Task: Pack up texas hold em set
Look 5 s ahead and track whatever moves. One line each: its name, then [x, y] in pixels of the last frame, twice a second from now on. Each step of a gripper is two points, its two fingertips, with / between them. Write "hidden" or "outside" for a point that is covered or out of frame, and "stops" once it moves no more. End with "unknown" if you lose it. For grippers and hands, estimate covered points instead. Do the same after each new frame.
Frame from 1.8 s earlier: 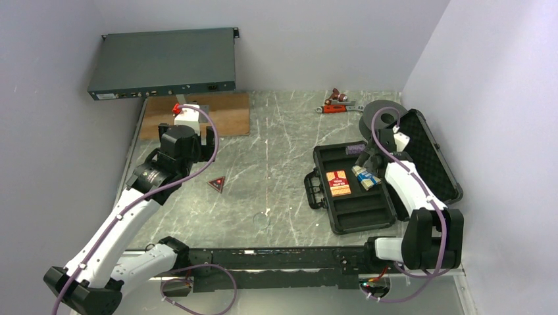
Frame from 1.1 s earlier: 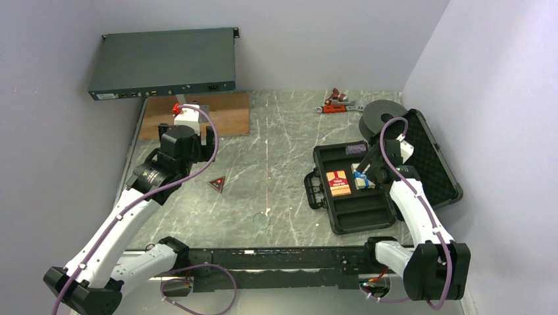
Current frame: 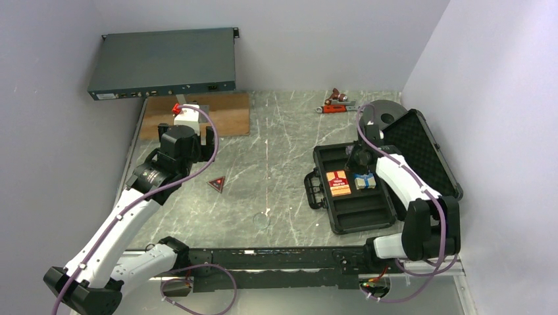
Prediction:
robot's left gripper: [179, 142]/[209, 143] [179, 142]/[208, 143] [179, 142]/[208, 143] [179, 142]/[208, 143] [179, 142]/[208, 143] [178, 142]/[208, 143] [178, 141]/[208, 143] [178, 141]/[208, 143] [178, 141]/[208, 143] [181, 143]/[210, 146] [195, 175]/[222, 175]
robot's right gripper: [348, 168]/[351, 169] [354, 171]/[357, 172] [354, 177]/[358, 179] [365, 183]/[369, 186] [357, 161]/[361, 163] [367, 157]/[370, 159] [366, 164]/[368, 166] [356, 162]/[367, 167] [321, 158]/[335, 160] [302, 159]/[325, 159] [317, 150]/[341, 153]

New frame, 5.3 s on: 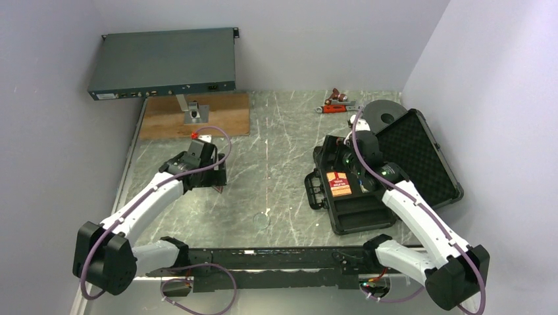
robot's left gripper: [196, 182]/[222, 180] [201, 188]/[224, 186] [201, 187]/[223, 185] [203, 185]/[224, 184] [203, 185]/[223, 184] [205, 184]/[222, 183] [204, 183]/[224, 183] [204, 183]/[224, 182] [206, 183]/[223, 182] [209, 183]/[224, 183] [214, 185]/[229, 186]
robot's right gripper: [317, 158]/[341, 160] [315, 165]/[338, 166] [314, 167]/[337, 168] stops

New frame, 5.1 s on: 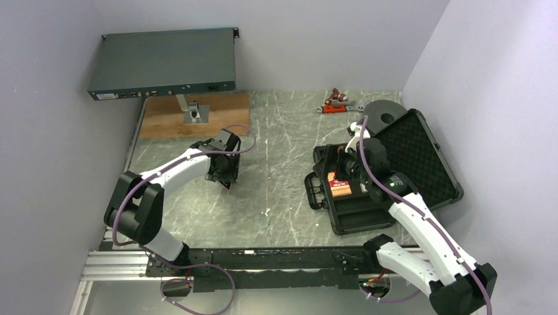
red and black triangular button: [226, 183] [259, 170] [298, 166] [325, 177] [335, 182] [337, 183] stops
robot's left gripper: [217, 180]/[232, 182] [246, 165]/[261, 169] [291, 158]/[305, 165] [318, 169]/[331, 177] [331, 177]/[343, 185] [333, 175]/[345, 183] [331, 172]/[349, 184] [308, 167]/[327, 183] [241, 148]/[265, 162] [202, 151]/[228, 162] [190, 149]/[218, 156]
robot's right gripper: [315, 167]/[337, 166] [329, 137]/[352, 138] [346, 120]/[368, 120] [355, 119]/[377, 120] [355, 122]/[377, 123] [355, 122]/[377, 124] [355, 123]/[376, 124] [350, 122]/[372, 124] [327, 127]/[348, 130] [304, 142]/[325, 143] [278, 178]/[302, 175]

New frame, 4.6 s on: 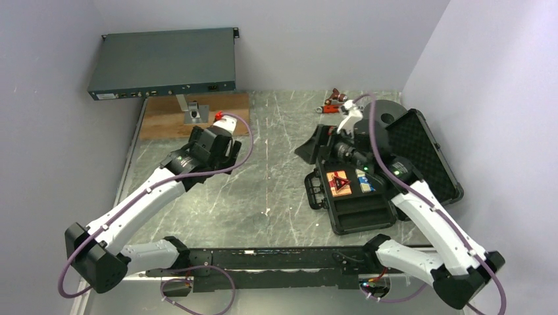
robot's left gripper: [199, 150]/[226, 160] [189, 149]/[218, 156] [183, 149]/[213, 155] [177, 148]/[208, 153] [177, 148]/[208, 153] [177, 148]/[208, 153] [177, 148]/[208, 153] [176, 148]/[207, 153] [176, 148]/[207, 153] [176, 148]/[207, 153] [167, 149]/[199, 151]
robot's right gripper: [296, 150]/[318, 150] [276, 179]/[300, 177] [255, 207]/[281, 202] [251, 215]/[276, 210] [250, 220]/[275, 215] [250, 222]/[274, 216] [253, 223]/[271, 218] [253, 223]/[269, 218] [251, 224]/[269, 219] [249, 224]/[264, 219] [249, 223]/[263, 218]

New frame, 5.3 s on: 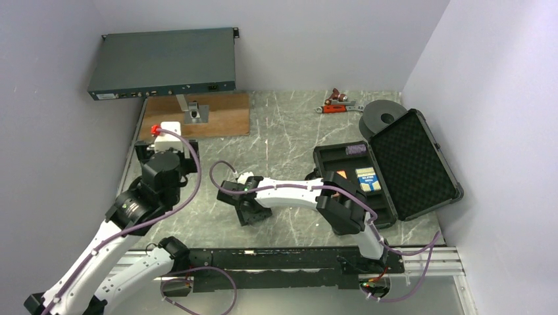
clear round dealer button: [257, 220] hidden hidden hidden [364, 178] stops
robot's right gripper: [250, 222]/[264, 217] [252, 211]/[267, 205] [280, 183]/[295, 180] [328, 166]/[344, 168] [356, 175]/[371, 180] [362, 175]/[377, 182] [363, 175]/[377, 183] [359, 173]/[383, 185] [348, 160]/[373, 170] [349, 129]/[375, 138] [392, 103]/[414, 118]

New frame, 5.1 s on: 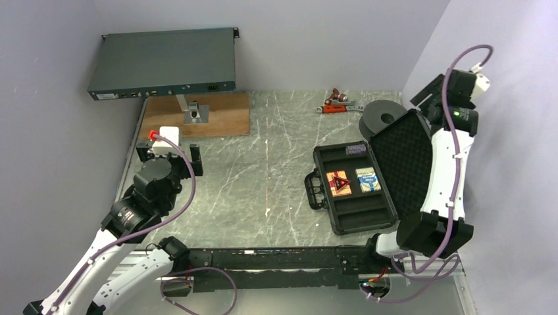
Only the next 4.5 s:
black poker case: [385, 172] [385, 172] [385, 172] [384, 172] [384, 172] [376, 170] [368, 169] [363, 168] [360, 169] [356, 171]
purple poker chip stack: [356, 150] [356, 150] [356, 150] [356, 150] [356, 150] [349, 148] [343, 147] stops
robot's right gripper: [419, 101]/[436, 118] [439, 115]/[452, 136] [437, 135]/[446, 152] [437, 138]/[444, 152] [438, 142]/[440, 146] [418, 132]/[420, 135] [405, 130]/[407, 132] [393, 129]/[395, 131] [379, 128]/[382, 132] [360, 133]/[364, 136]

